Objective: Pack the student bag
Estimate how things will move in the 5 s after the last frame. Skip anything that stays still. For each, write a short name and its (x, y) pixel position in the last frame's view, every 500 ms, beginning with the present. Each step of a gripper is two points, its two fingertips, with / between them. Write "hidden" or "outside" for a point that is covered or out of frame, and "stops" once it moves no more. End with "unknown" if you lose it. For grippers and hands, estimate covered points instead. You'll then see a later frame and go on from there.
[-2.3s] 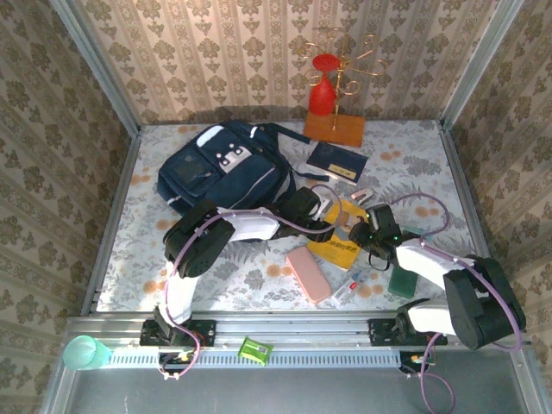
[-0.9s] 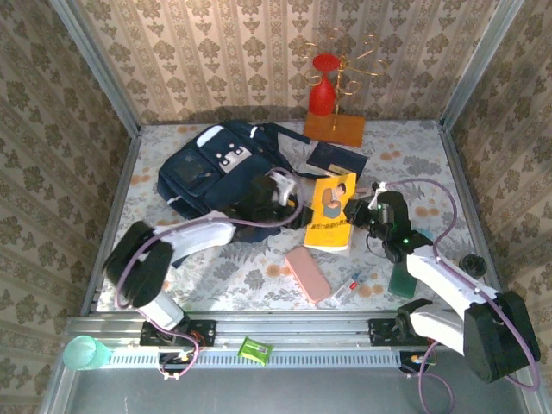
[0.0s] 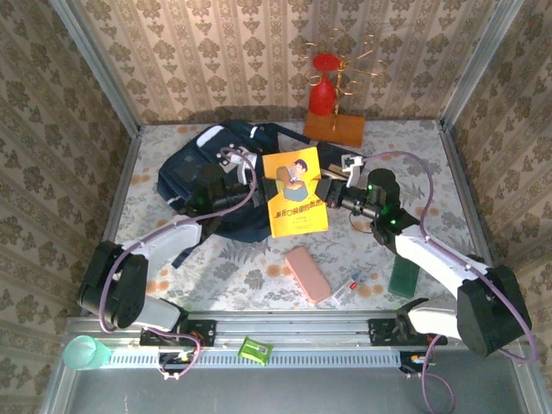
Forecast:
navy backpack: (228, 180) (228, 180) (228, 180) (228, 180) (228, 179) (226, 177) (220, 172) (221, 176) (222, 179) (222, 181) (222, 183)
yellow picture book: (295, 192) (286, 192) (277, 187) (320, 178) (333, 185) (327, 195) (308, 202) (311, 208) (313, 211) (307, 209) (299, 206)
left gripper: (278, 186)/(277, 191) (269, 187)/(268, 193) (258, 184)/(258, 191) (279, 202)/(273, 211) (281, 207)/(275, 215) (275, 205)/(271, 210) (266, 200)/(262, 204) (266, 202)/(260, 211) (267, 204)/(262, 210) (264, 193)/(259, 198) (258, 178)/(255, 182)
right gripper: (316, 188)/(317, 193) (306, 189)/(308, 194) (300, 193)/(302, 198) (336, 185)/(337, 190) (346, 192)/(348, 196) (340, 199)/(342, 204) (322, 202)/(324, 207) (324, 206)/(325, 210) (326, 208)/(327, 212) (321, 206)/(322, 211) (314, 205)/(315, 209)

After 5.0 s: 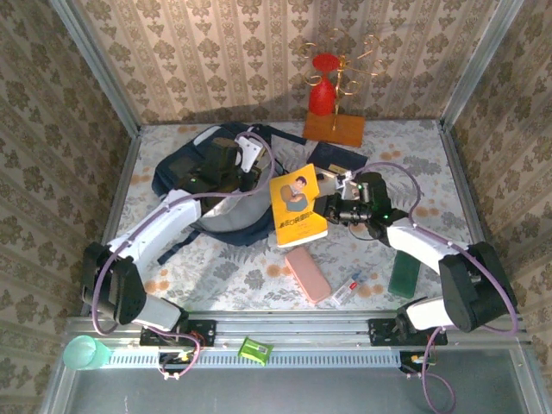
yellow picture book: (298, 206) (258, 191) (235, 182) hidden hidden hidden hidden hidden hidden hidden hidden
dark blue book with yellow label: (337, 163) (337, 163) (337, 163) (337, 163) (337, 163) (337, 163) (337, 163) (333, 174) stops
left gripper: (258, 177)/(254, 181) (255, 168)/(251, 172) (250, 157)/(247, 161) (244, 155)/(241, 159) (250, 165)/(246, 172) (268, 187)/(262, 201) (307, 191)/(302, 205) (328, 179)/(324, 191) (332, 167)/(328, 178) (330, 162)/(327, 172) (329, 161)/(326, 170)
right gripper: (313, 204)/(315, 209) (271, 187)/(272, 191) (243, 174)/(245, 179) (252, 164)/(251, 171) (295, 151)/(291, 160) (339, 135)/(334, 145) (344, 133)/(339, 144) (341, 167)/(339, 176) (344, 159)/(342, 168) stops

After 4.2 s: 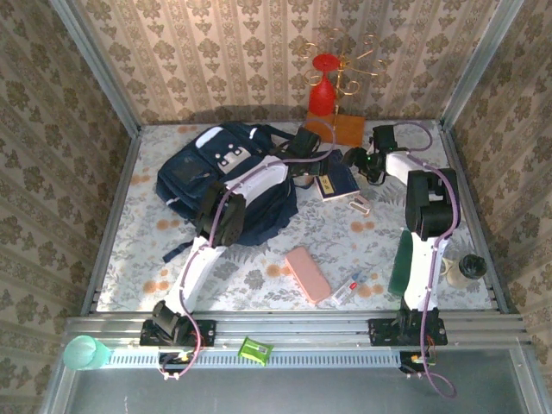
dark blue book with yellow label: (334, 175) (335, 174) (336, 173) (341, 170) (344, 156) (342, 152) (340, 158) (345, 165) (348, 169) (336, 179) (299, 190)
left gripper: (330, 163)/(327, 173) (330, 162)/(327, 171) (329, 160)/(326, 169) (333, 158)/(331, 165) (337, 146)/(335, 150) (332, 142)/(331, 147) (321, 155)/(319, 161) (296, 188)/(290, 197) (285, 207)/(279, 215) (280, 201)/(276, 206) (269, 185)/(266, 189)
right gripper: (346, 154)/(343, 162) (347, 157)/(345, 165) (349, 160)/(346, 168) (357, 158)/(353, 167) (369, 155)/(364, 166) (361, 157)/(359, 166) (345, 161)/(348, 166) (355, 165)/(357, 170) (358, 168)/(360, 173) (346, 177)/(348, 182) (309, 184)/(311, 189)

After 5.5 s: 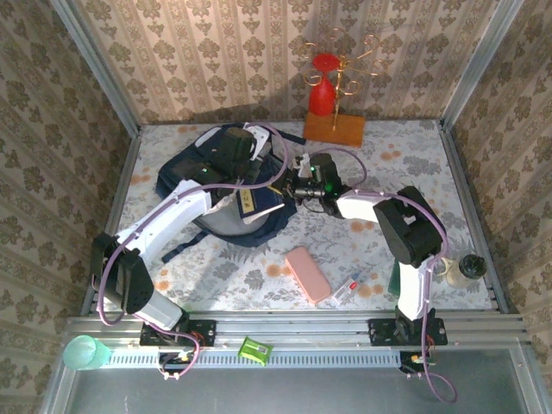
dark blue book with yellow label: (256, 191) (246, 181) (236, 173) (233, 173) (229, 173) (226, 173) (228, 176) (228, 176) hidden hidden hidden
left gripper: (258, 173)/(254, 177) (257, 172)/(253, 176) (256, 170)/(252, 174) (254, 167)/(251, 171) (252, 164)/(249, 168) (251, 161)/(248, 166) (253, 162)/(249, 166) (260, 169)/(256, 173) (275, 184)/(268, 191) (237, 193)/(232, 202) (194, 206)/(194, 210)
right gripper: (267, 185)/(269, 189) (259, 179)/(260, 183) (251, 174)/(253, 179) (247, 174)/(248, 179) (242, 174)/(244, 179) (241, 174)/(242, 180) (254, 177)/(252, 186) (276, 184)/(274, 197) (304, 170)/(302, 183) (299, 180)/(298, 189) (284, 193)/(284, 198)

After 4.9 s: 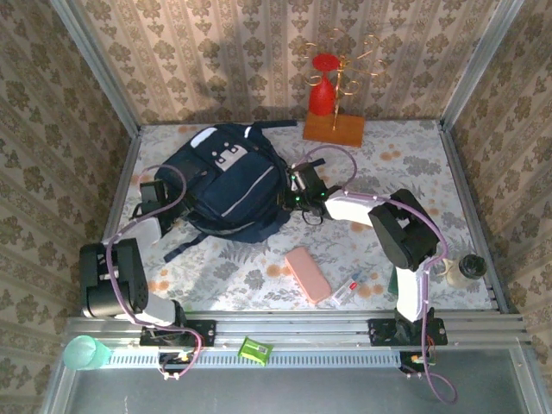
navy backpack: (225, 181) (243, 177) (243, 177) (244, 176) (249, 177) stops
left gripper: (191, 206)/(190, 210) (206, 208)/(207, 212) (209, 215)/(212, 220) (210, 214)/(212, 219) (214, 214)/(216, 218) stops
right gripper: (279, 198)/(279, 203) (298, 181)/(298, 185) (298, 177)/(298, 184) (277, 196)/(278, 209) (234, 237)/(238, 250) (223, 241)/(229, 254) (222, 236)/(227, 249) (229, 234)/(232, 242) (238, 238)/(240, 246) (228, 243)/(234, 254) (219, 237)/(225, 250)

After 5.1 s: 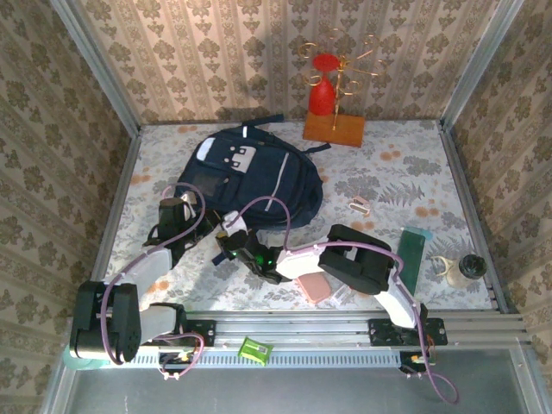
right gripper: (217, 235)/(223, 249) (223, 235)/(227, 246) (227, 230)/(229, 237) (235, 231)/(236, 238) (243, 233)/(243, 248) (238, 232)/(241, 248) (232, 231)/(237, 247) (230, 228)/(233, 240) (241, 232)/(240, 242) (236, 237)/(240, 249) (221, 237)/(226, 249)

